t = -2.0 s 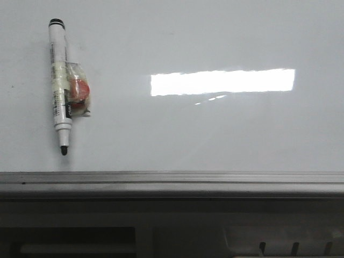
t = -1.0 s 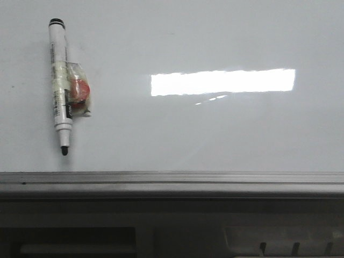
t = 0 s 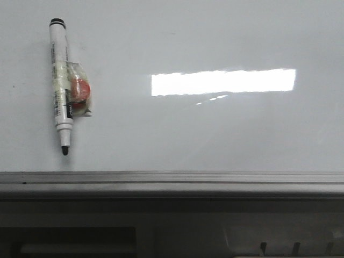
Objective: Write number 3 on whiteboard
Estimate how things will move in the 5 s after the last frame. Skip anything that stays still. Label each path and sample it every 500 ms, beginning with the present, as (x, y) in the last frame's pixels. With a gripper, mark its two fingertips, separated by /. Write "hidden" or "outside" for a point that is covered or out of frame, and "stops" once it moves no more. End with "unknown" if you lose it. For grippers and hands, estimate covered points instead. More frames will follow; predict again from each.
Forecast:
white marker with taped red magnet: (62, 87) (62, 87) (67, 59) (72, 23) (61, 1) (55, 0) (65, 0) (124, 0) (191, 5) (187, 30) (199, 50)
left gripper: outside (33, 105)/(3, 123) (41, 88)/(26, 93) (51, 67)/(54, 55) (41, 51)/(59, 26) (33, 46)/(51, 22) (28, 44)/(46, 21) outside outside outside outside
right gripper: outside outside outside outside outside outside outside outside outside (184, 18)/(198, 23) (199, 34)/(212, 38)

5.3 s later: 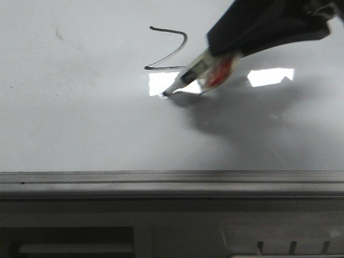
white marker with taped red magnet: (210, 62) (144, 118) hidden hidden hidden hidden hidden hidden (65, 38) (87, 38) (105, 42)
left gripper: outside outside outside outside outside outside outside outside (79, 82)/(63, 89) (100, 81)/(84, 88) (120, 81)/(97, 87)
right gripper: (210, 46)/(224, 51) (138, 104)/(155, 106) outside outside outside outside outside outside outside outside outside

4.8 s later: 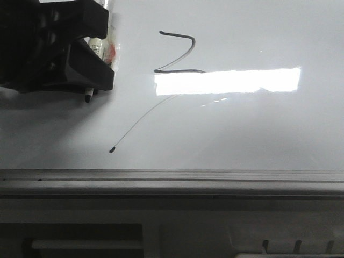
white marker with taped red magnet: (100, 39) (105, 41) (98, 40) (93, 39) (94, 39) (95, 39) (95, 39) (94, 39) stops
left gripper: (113, 81)/(97, 87) (130, 76)/(97, 86) outside outside outside outside outside outside outside outside outside

